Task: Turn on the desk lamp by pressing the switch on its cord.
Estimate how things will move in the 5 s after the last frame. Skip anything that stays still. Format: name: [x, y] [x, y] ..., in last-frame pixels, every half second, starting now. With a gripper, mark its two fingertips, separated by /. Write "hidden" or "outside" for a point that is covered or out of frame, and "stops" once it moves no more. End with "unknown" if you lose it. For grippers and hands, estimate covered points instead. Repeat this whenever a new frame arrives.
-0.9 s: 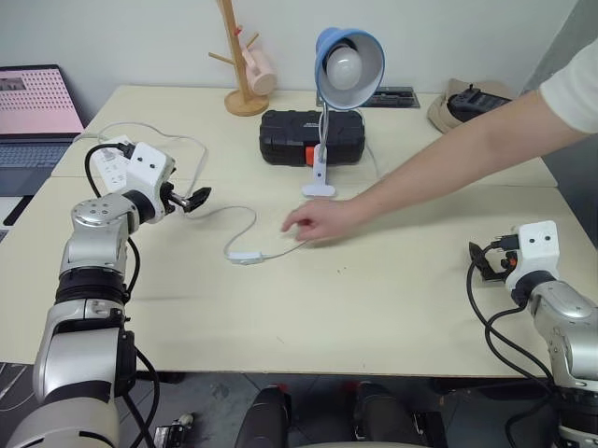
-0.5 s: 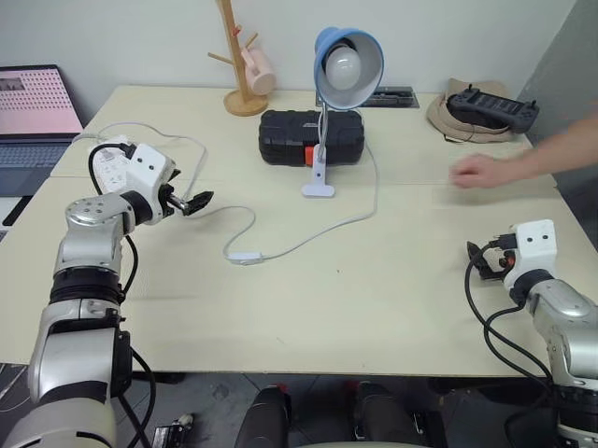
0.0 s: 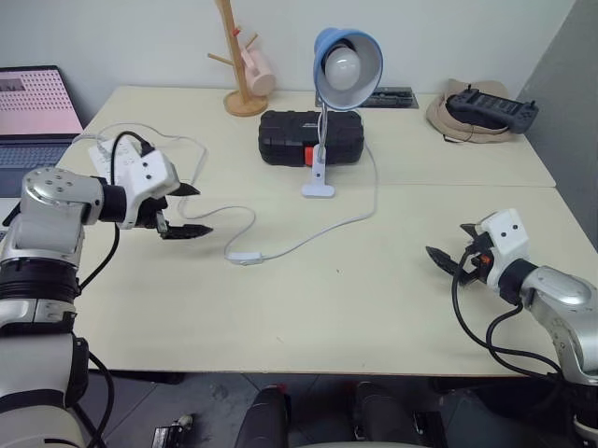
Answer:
white inline cord switch: [246, 258] [248, 258] [249, 258] [278, 244] [348, 205] [353, 211] [356, 208] [358, 203] [351, 200] [339, 216] [328, 241]
left gripper: [213, 230]/[200, 193] [224, 244]/[215, 216] [235, 258]/[231, 239] [271, 256]/[268, 244] [345, 228]/[341, 223] [351, 234]/[347, 229] [355, 232]/[351, 227] [357, 229]/[353, 225] [349, 224]/[346, 220] [333, 235]/[330, 226] [315, 254]/[313, 230]
right gripper: [426, 246]/[460, 225] [404, 263]/[433, 236] [382, 279]/[406, 247] [366, 280]/[387, 252] [363, 242]/[377, 236] [355, 209]/[368, 211] [349, 206]/[359, 209] [349, 207]/[357, 209] [361, 224]/[369, 225] [374, 248]/[391, 239] [373, 269]/[395, 250]

